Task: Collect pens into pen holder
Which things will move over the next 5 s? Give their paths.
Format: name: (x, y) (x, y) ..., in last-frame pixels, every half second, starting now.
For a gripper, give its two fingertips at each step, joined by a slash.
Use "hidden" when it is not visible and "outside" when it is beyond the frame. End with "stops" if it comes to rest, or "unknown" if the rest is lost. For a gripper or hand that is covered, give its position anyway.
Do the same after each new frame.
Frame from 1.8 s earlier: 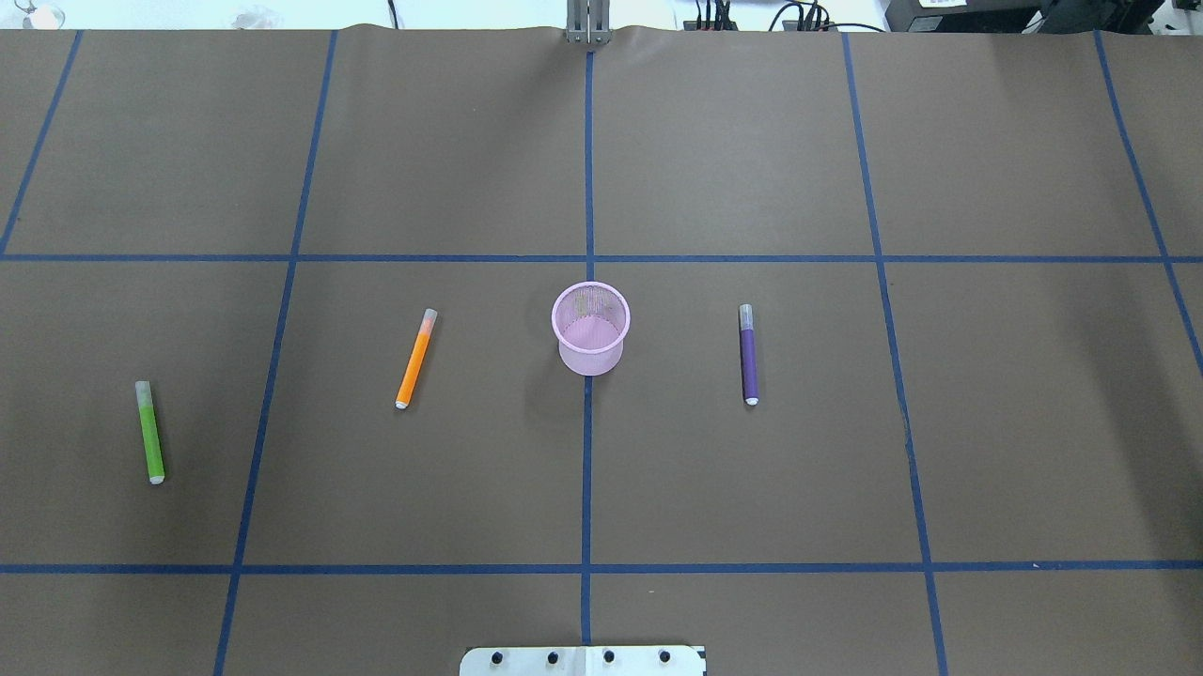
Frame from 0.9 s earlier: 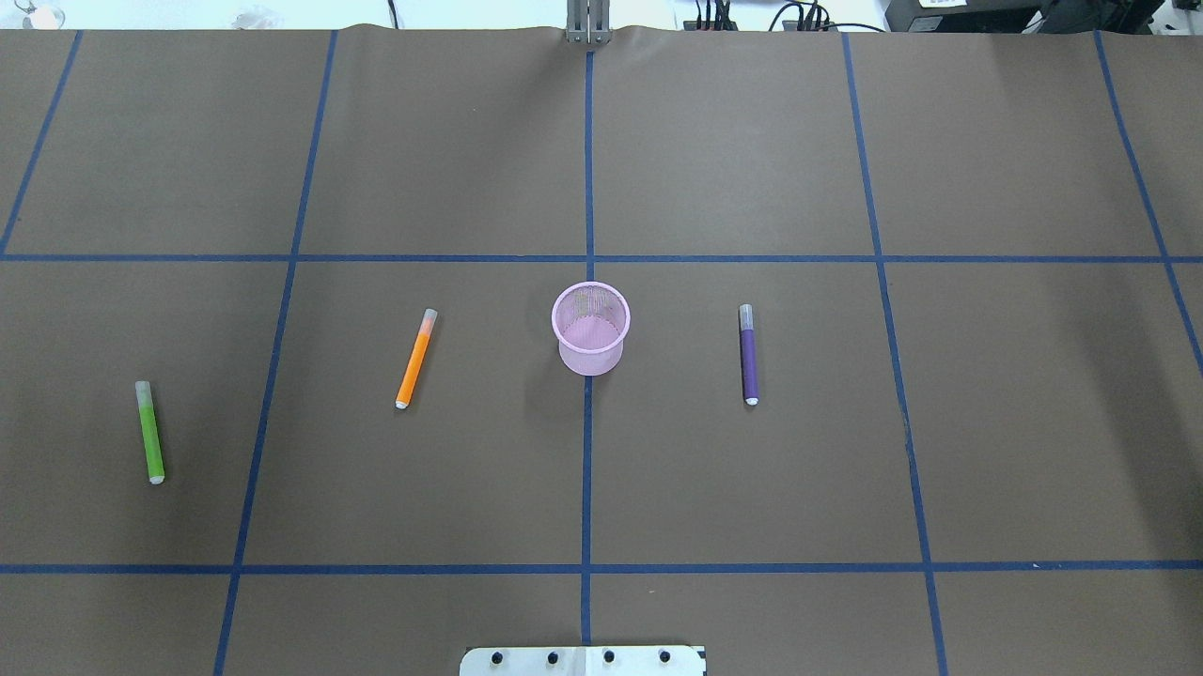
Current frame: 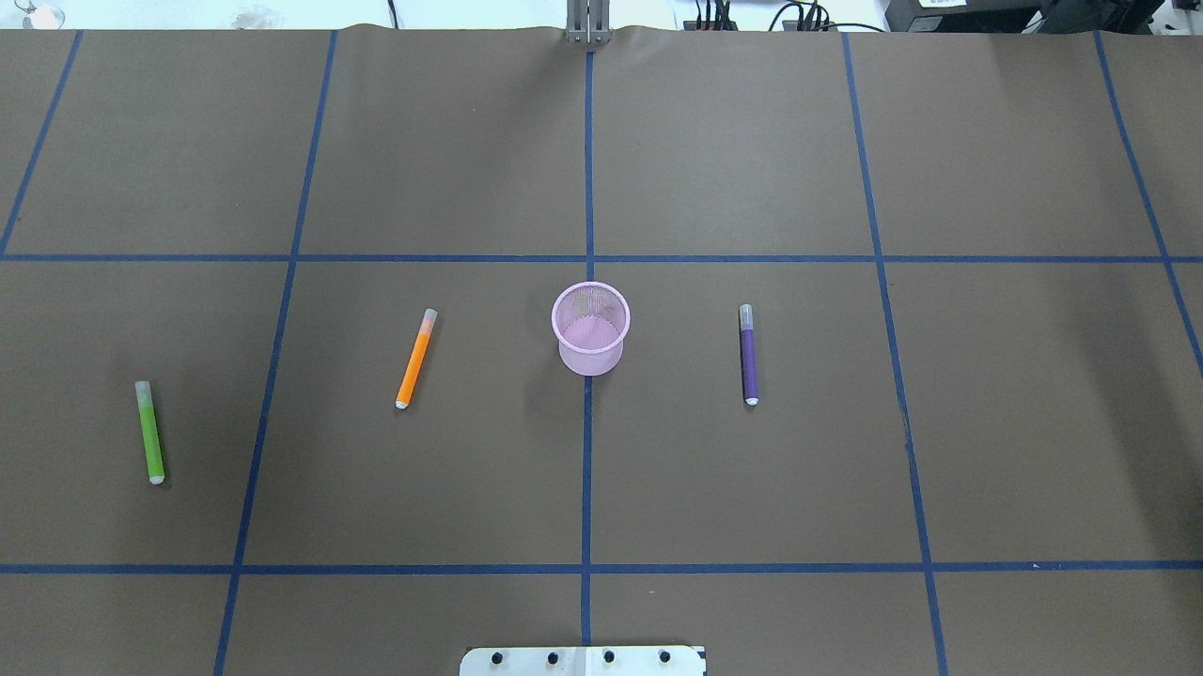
robot's left gripper: outside outside/(29, 256) (44, 345)/(122, 326) (86, 409)/(164, 389) (104, 421)/(175, 404) (123, 416)/(178, 403) (120, 418)/(168, 407) (123, 418)/(166, 408) (124, 418)/(165, 409) (133, 417)/(159, 411) (140, 417)/(154, 414)

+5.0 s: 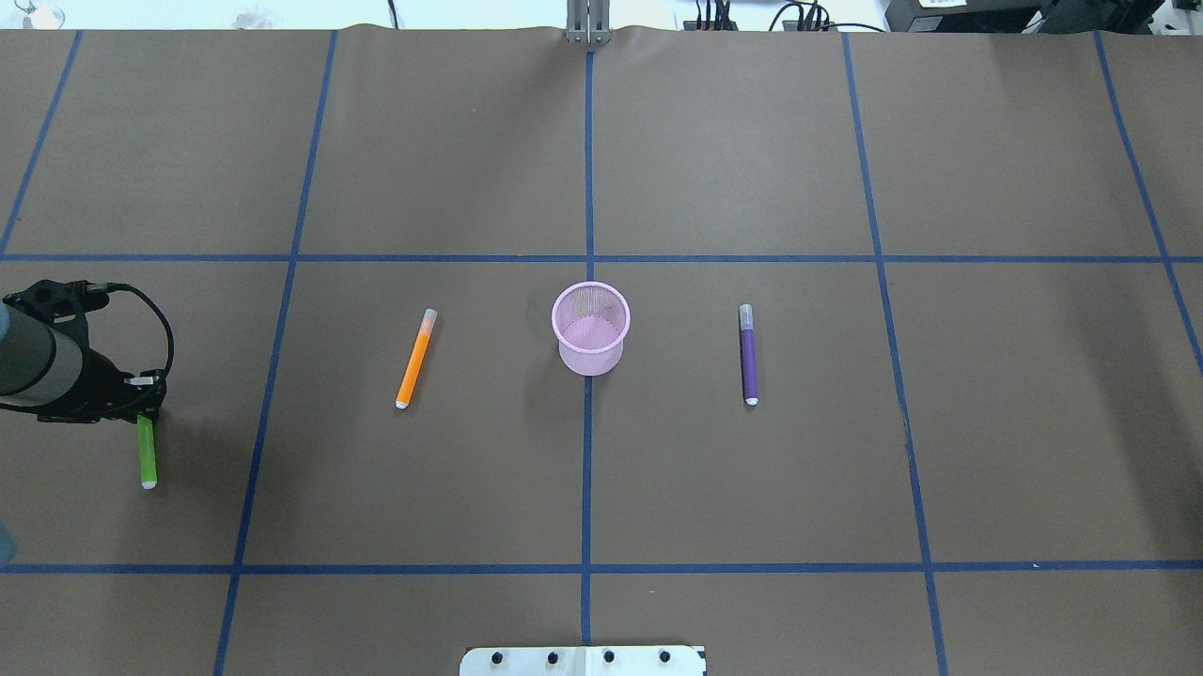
green pen: (147, 438) (155, 369) (169, 302) (242, 245) (314, 187) (388, 139) (457, 151) (479, 152) stops
robot's left gripper: (141, 417)/(154, 414) (139, 370)/(153, 366) (163, 268)/(176, 263) (222, 177)/(235, 171) (266, 104)/(279, 96) (361, 101)/(375, 92) (431, 113)/(445, 105) (449, 112)/(462, 105) stops
robot's right gripper: outside outside outside outside (1197, 334)/outside outside outside outside stops

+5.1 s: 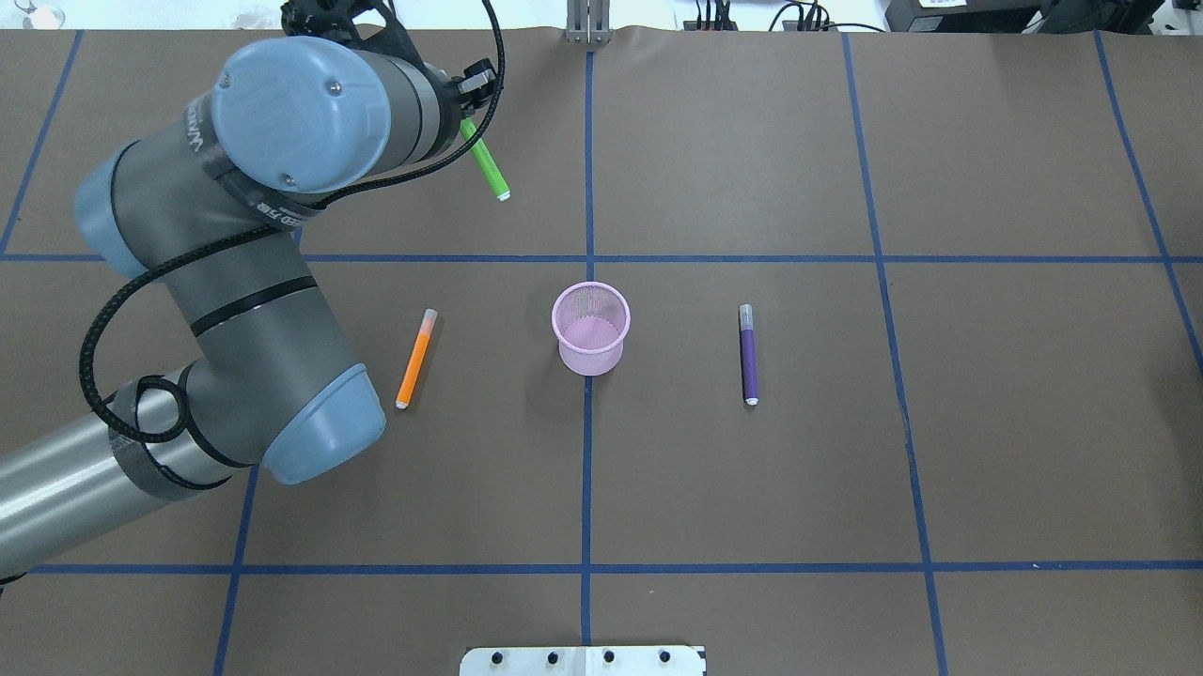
green pen: (483, 154) (483, 154) (483, 154) (483, 154) (490, 165) (527, 206) (563, 239) (571, 251) hidden hidden hidden
robot's left gripper: (452, 114)/(465, 106) (452, 115)/(466, 107) (453, 114)/(466, 107) (453, 114)/(466, 107) (459, 123)/(473, 116) (493, 171)/(506, 165) (553, 205)/(567, 199) (558, 215)/(571, 209) (560, 238)/(574, 233) (560, 262)/(573, 257) (553, 265)/(592, 252)

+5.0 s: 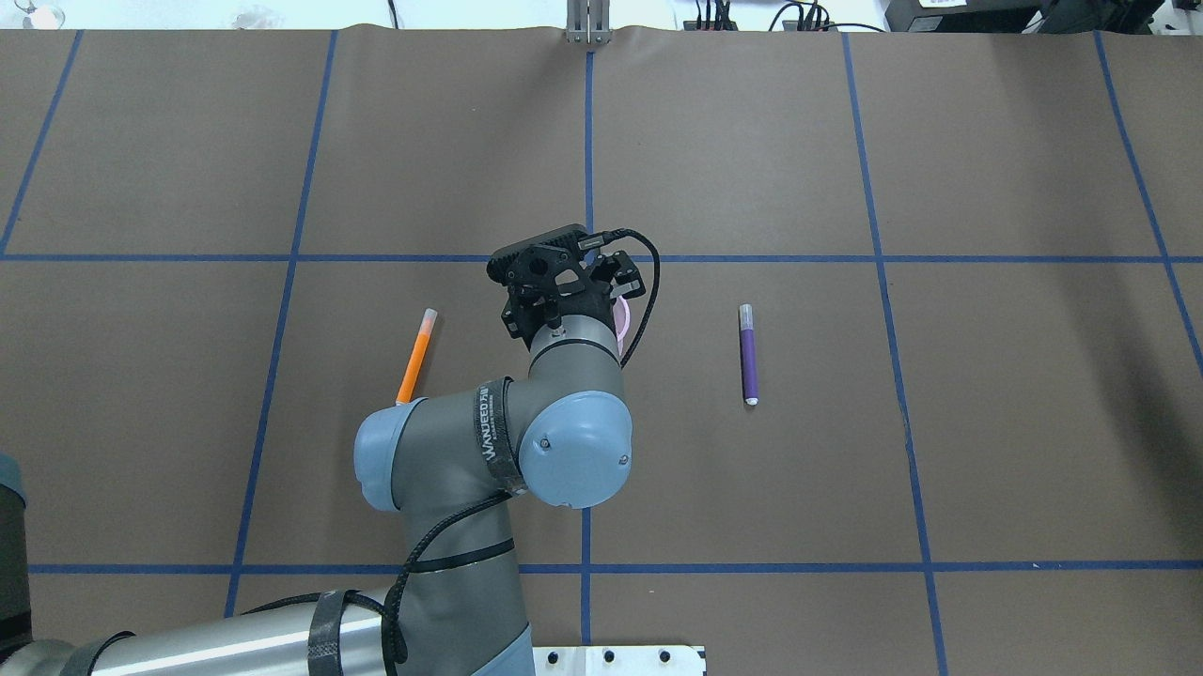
yellow pen: hidden hidden hidden (1169, 169) (1088, 162) (1031, 161) (995, 163) (975, 164) (966, 161) stops
robot's left gripper: (553, 265)/(592, 252) (528, 265)/(601, 246) (473, 253)/(542, 247) (414, 267)/(482, 275) (413, 303)/(475, 312) (414, 314)/(471, 324) (403, 315)/(456, 325) (404, 322)/(447, 330) (407, 326)/(441, 332) (410, 329)/(436, 334) (419, 331)/(431, 333)
robot's right gripper: outside outside outside (1148, 136)/(1161, 137) (1068, 129)/(1081, 131) (1010, 128)/(1023, 129) (979, 131)/(992, 132) (956, 132)/(969, 133) stops

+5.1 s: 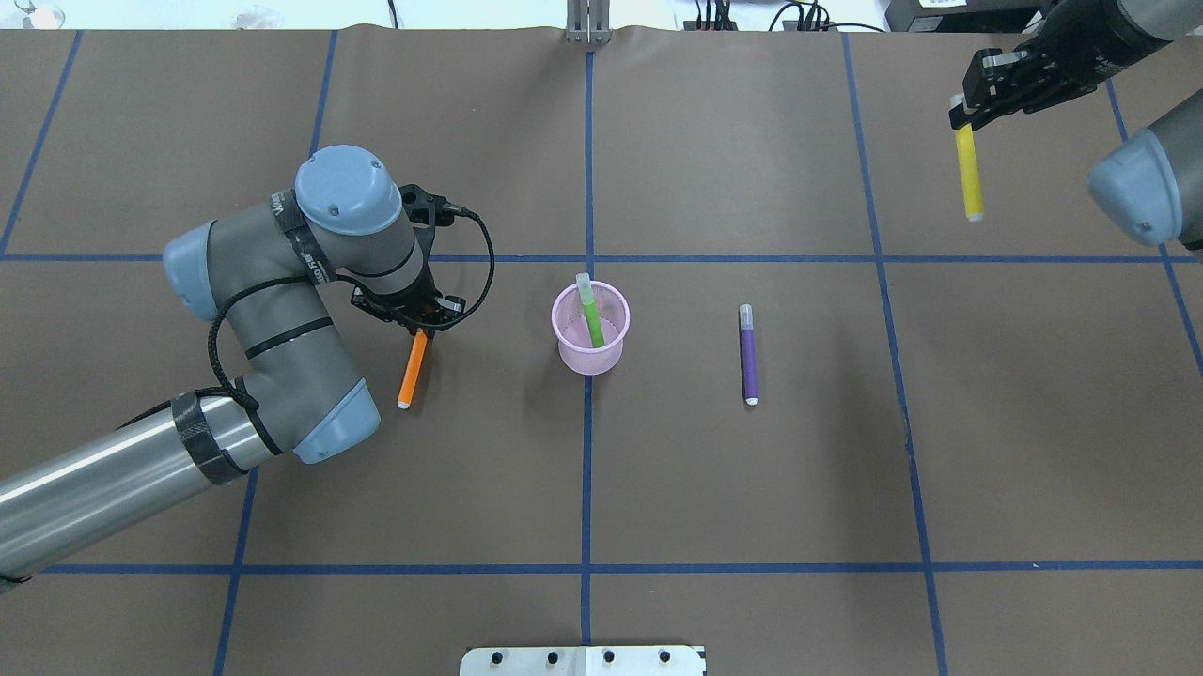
orange pen: (415, 359) (405, 329) (389, 296) (389, 285) (381, 257) (374, 229) (368, 210) (368, 210) (369, 209) (377, 196) (415, 169)
yellow pen: (966, 158) (935, 144) (823, 146) (685, 190) (655, 217) (624, 243) (601, 271) (597, 289) (592, 302) hidden (586, 312)
robot's left gripper: (419, 331)/(431, 333) (408, 300)/(420, 301) (392, 269)/(404, 270) (391, 257)/(403, 258) (381, 209)/(395, 209) (370, 184)/(384, 184) (368, 182)/(382, 181) (368, 182)/(381, 181) (369, 181)/(383, 180) (378, 165)/(392, 165) (403, 111)/(418, 110)
robot's right gripper: (951, 125)/(963, 126) (933, 104)/(946, 106) (813, 104)/(827, 107) (677, 147)/(692, 149) (621, 184)/(637, 185) (594, 233)/(609, 232) (593, 248)/(608, 247) (595, 256)/(610, 255) (583, 256)/(616, 253) (559, 251)/(637, 247) (642, 229)/(716, 232)

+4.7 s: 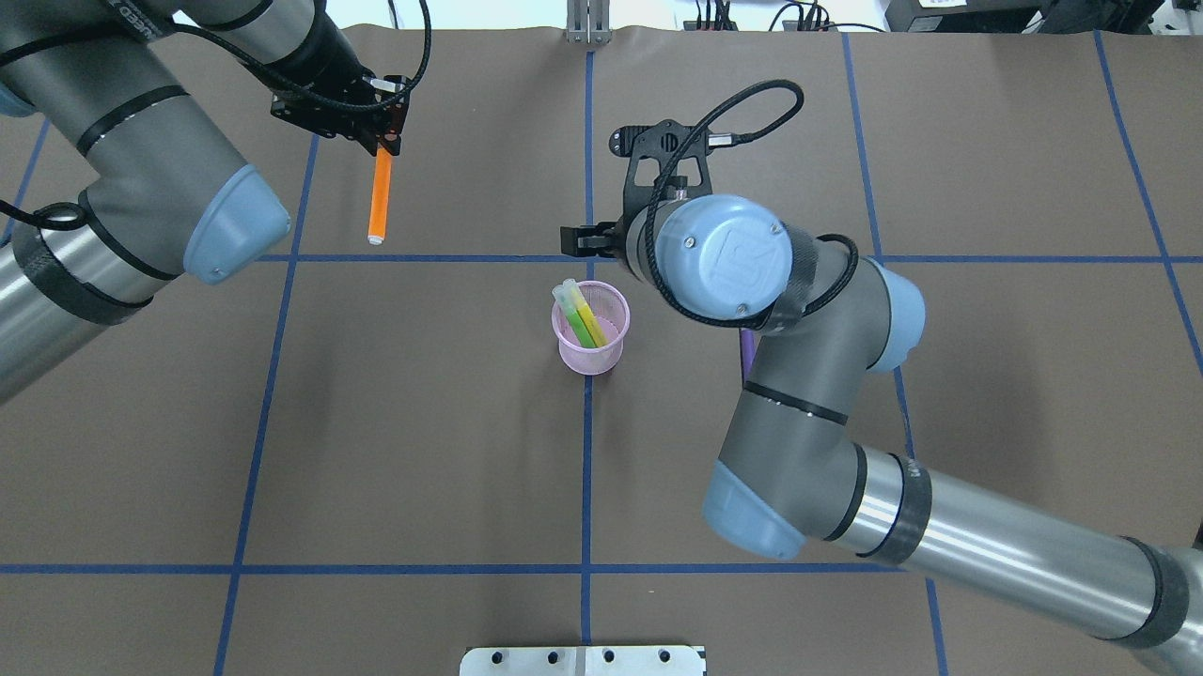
orange pen: (382, 186) (446, 153) (499, 177) (558, 250) hidden hidden hidden hidden hidden hidden hidden
robot's left gripper: (383, 146)/(398, 146) (434, 100)/(450, 98) (479, 120)/(495, 117) (536, 190)/(552, 187) (579, 196)/(594, 193) (582, 194)/(597, 191) (577, 204)/(591, 202) (583, 230)/(597, 227) (584, 246)/(599, 244) (547, 220)/(625, 218) (477, 182)/(560, 188)
robot's right gripper: (588, 236)/(665, 235) (684, 234)/(758, 238) (731, 249)/(805, 250) (741, 263)/(814, 265) (742, 276)/(812, 278) (729, 301)/(798, 303) (724, 313)/(793, 314) (726, 314)/(794, 315) (724, 315)/(791, 316) (722, 318)/(788, 319) (710, 324)/(776, 328)

